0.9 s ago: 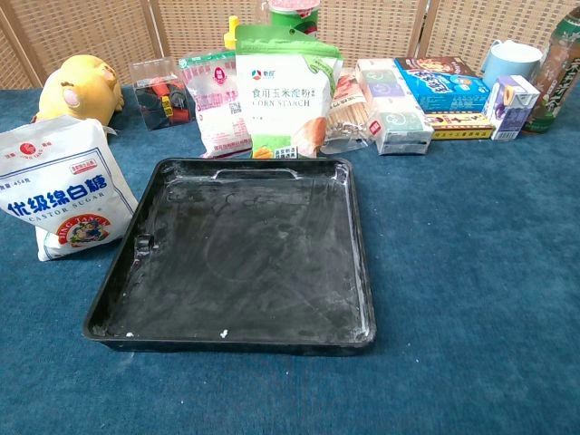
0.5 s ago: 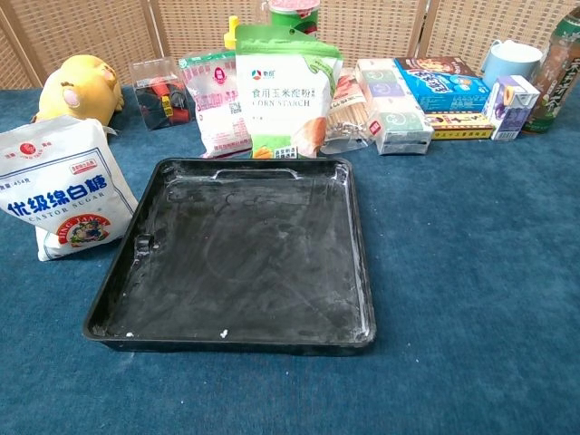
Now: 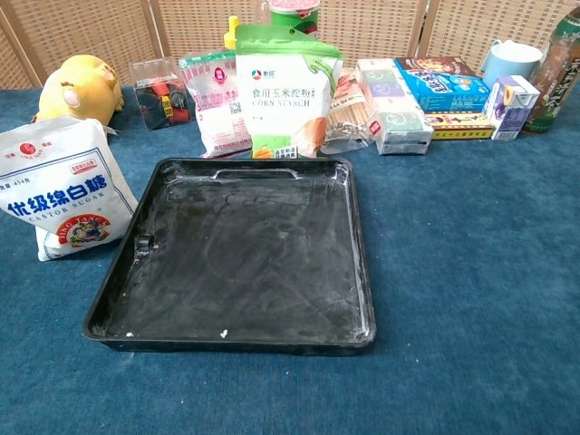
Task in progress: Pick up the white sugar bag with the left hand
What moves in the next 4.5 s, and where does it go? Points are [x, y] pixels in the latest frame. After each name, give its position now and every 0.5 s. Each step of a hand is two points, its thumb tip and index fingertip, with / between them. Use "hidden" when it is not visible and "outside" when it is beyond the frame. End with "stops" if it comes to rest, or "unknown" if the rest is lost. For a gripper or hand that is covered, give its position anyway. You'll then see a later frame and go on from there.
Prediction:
white castor sugar bag: [66, 188] [66, 188] [66, 188] [67, 178] [72, 172] [81, 163] [101, 145] [121, 132] [108, 119] [95, 111]
left five-fingered robot hand: outside [44, 246]/[20, 198] [73, 257]/[54, 201] [80, 236]/[62, 183] [65, 216]/[61, 163] [40, 189]/[55, 133] [61, 159]/[75, 102] [85, 144]/[97, 85] [74, 131]/[72, 77] [63, 121]/[48, 75]

